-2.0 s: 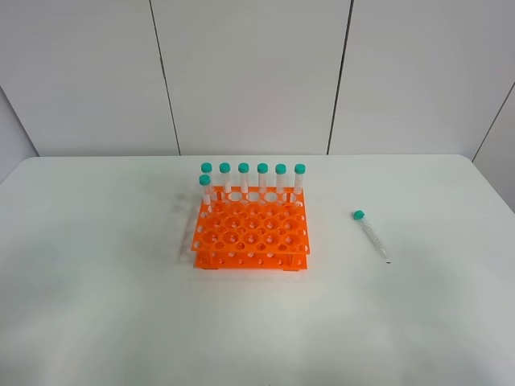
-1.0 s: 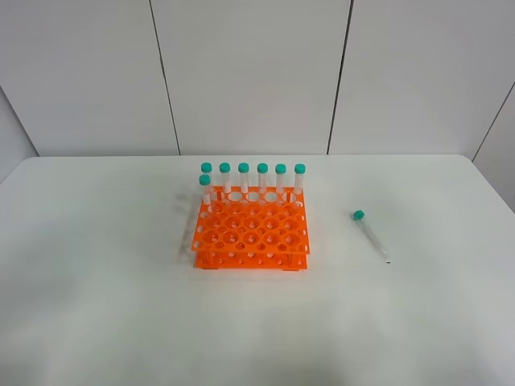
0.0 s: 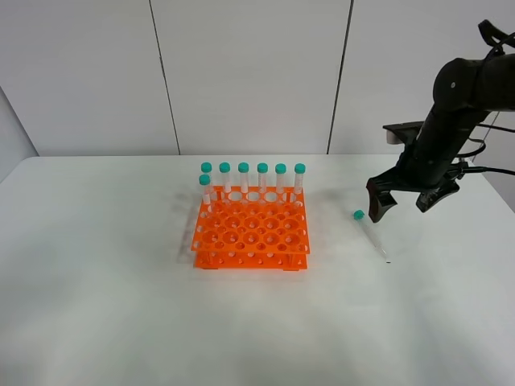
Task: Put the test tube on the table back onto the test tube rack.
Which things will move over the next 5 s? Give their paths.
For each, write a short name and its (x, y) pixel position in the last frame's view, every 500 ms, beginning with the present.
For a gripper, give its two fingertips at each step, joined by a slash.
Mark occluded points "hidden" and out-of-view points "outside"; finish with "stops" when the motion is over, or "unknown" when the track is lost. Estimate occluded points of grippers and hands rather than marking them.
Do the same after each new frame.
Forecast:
clear test tube with green cap: (371, 233) (371, 233) (371, 233) (371, 233) (372, 234) (403, 197) (395, 166) (320, 191) (251, 210) (244, 200) (242, 196)
left gripper: outside outside outside outside outside outside outside outside outside (119, 156)/(88, 179) (157, 120)/(142, 153)
right gripper: (374, 221)/(422, 211) (376, 219)/(426, 210) (365, 230)/(412, 221) (358, 243)/(402, 234) (368, 248)/(389, 243) (405, 215)/(416, 212) (401, 190)/(409, 185) (330, 214)/(338, 208) (265, 234)/(274, 227) (256, 225)/(264, 217) (254, 221)/(262, 213)

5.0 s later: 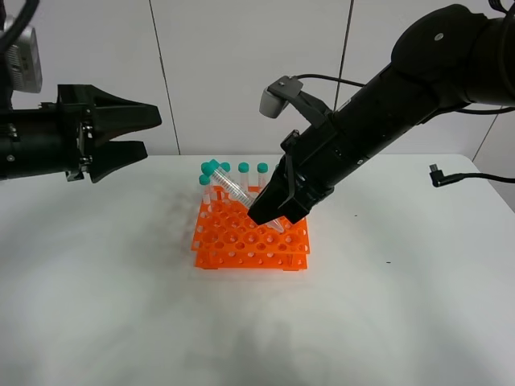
left gripper: (160, 117)/(146, 150) (215, 141)/(193, 170) (240, 155)/(216, 181) (243, 159)/(220, 183) (244, 144)/(220, 169) (243, 145)/(219, 170) (239, 148)/(220, 169) (235, 150)/(222, 165) stops
right gripper: (254, 221)/(262, 213) (254, 221)/(262, 213) (253, 219)/(261, 212) (252, 217)/(260, 210) (252, 217)/(260, 210) (252, 211)/(260, 205) (253, 209)/(261, 203) (252, 209)/(260, 202) (250, 197)/(272, 188) (323, 162)/(361, 148) (426, 152)/(490, 144)

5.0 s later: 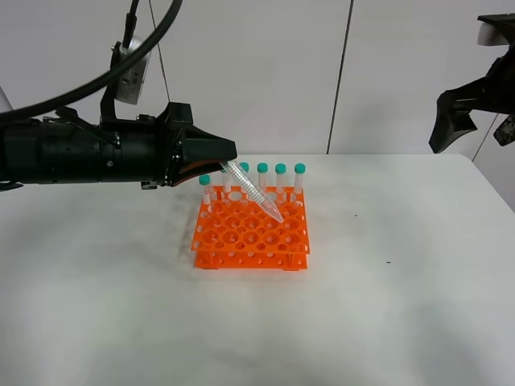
clear test tube with green cap: (247, 187) (248, 187) (250, 188) (250, 188) (248, 188) (247, 187) (247, 187) (242, 175) (233, 155) (192, 139) (131, 125)
left gripper: (235, 150)/(224, 164) (236, 150)/(224, 164) (238, 150)/(226, 164) (238, 150)/(226, 164) (236, 150)/(224, 164) (236, 150)/(224, 164) (236, 150)/(224, 164) (229, 136)/(216, 151) (217, 112)/(204, 129) (180, 99)/(167, 117) (125, 91)/(112, 112)
right gripper: (435, 151)/(501, 144) (453, 179)/(513, 174) (493, 316)/(513, 318) outside outside outside outside outside outside outside outside

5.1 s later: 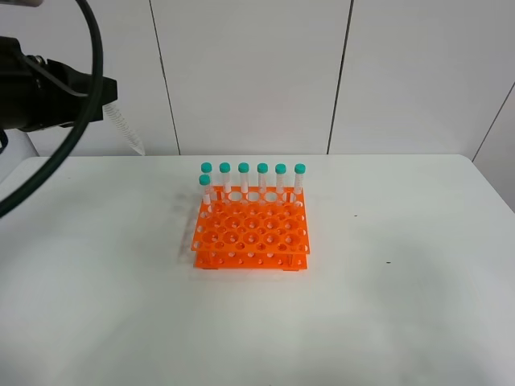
clear test tube with green cap: (121, 123) hidden (229, 177) (225, 174) (221, 170) (222, 181) (221, 189) (221, 198) (221, 198) (220, 197) (218, 195)
left gripper: (116, 90)/(103, 111) (165, 132)/(161, 123) (246, 170)/(238, 149) (244, 166)/(235, 148) (241, 162)/(231, 146) (243, 172)/(233, 155) (243, 183)/(233, 163) (242, 193)/(233, 171) (243, 193)/(233, 172) (240, 191)/(230, 172) (237, 190)/(226, 173)

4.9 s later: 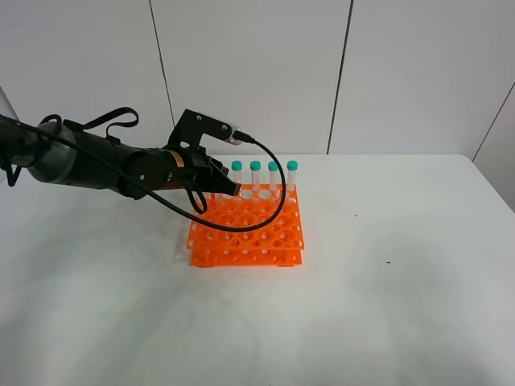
left gripper: (237, 190)/(226, 172) (238, 192)/(227, 175) (238, 193)/(227, 176) (238, 193)/(227, 178) (240, 194)/(230, 180) (231, 157)/(221, 140) (197, 157)/(190, 136) (146, 203)/(151, 177) (45, 221)/(52, 175) (2, 299)/(0, 261) outside

